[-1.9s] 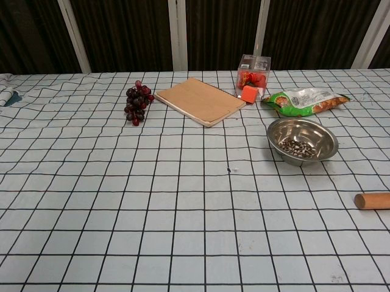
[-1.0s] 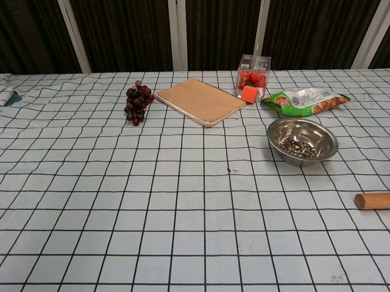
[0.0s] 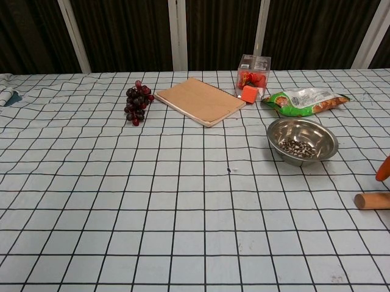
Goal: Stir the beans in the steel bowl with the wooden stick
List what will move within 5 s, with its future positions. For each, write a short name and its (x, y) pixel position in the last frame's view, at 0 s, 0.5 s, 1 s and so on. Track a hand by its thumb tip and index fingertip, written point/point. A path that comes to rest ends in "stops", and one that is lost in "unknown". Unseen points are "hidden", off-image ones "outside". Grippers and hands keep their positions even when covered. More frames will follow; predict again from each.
wooden stick: (373, 201) (373, 201) (373, 201) (373, 202) (373, 203) (373, 192) hidden hidden (379, 101) (358, 72) (337, 68)
right robot hand with orange fingertips: (389, 203)/(378, 179) (386, 207)/(367, 184) (382, 209)/(363, 189) (379, 210)/(365, 194) (377, 211)/(366, 196) (377, 201)/(366, 186) outside outside outside outside (355, 19)/(367, 10)

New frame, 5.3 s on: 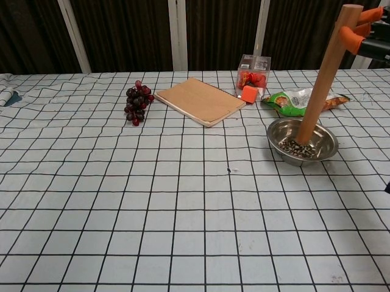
wooden stick: (328, 73) (320, 82) (320, 78) (322, 84) (323, 72) (324, 84) (326, 76) (351, 61) (378, 72) (381, 124) (377, 139)
right robot hand with orange fingertips: (343, 30)/(356, 19) (335, 41)/(347, 30) (335, 36)/(347, 26) (335, 42)/(348, 32) (336, 29)/(350, 18) (337, 42)/(351, 32) (339, 32)/(353, 20) (365, 9)/(375, 3) outside (385, 148)/(376, 130) (381, 150)/(371, 131)

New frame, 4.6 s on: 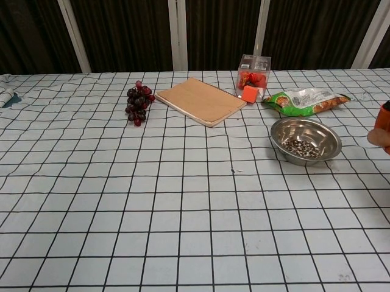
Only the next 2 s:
wooden stick: (380, 138) (376, 139) (367, 157) (357, 184) (355, 186)
right robot hand with orange fingertips: (385, 148)/(376, 130) (380, 150)/(370, 131) (377, 160)/(355, 128) (382, 163)/(349, 113) (389, 149)/(364, 99)

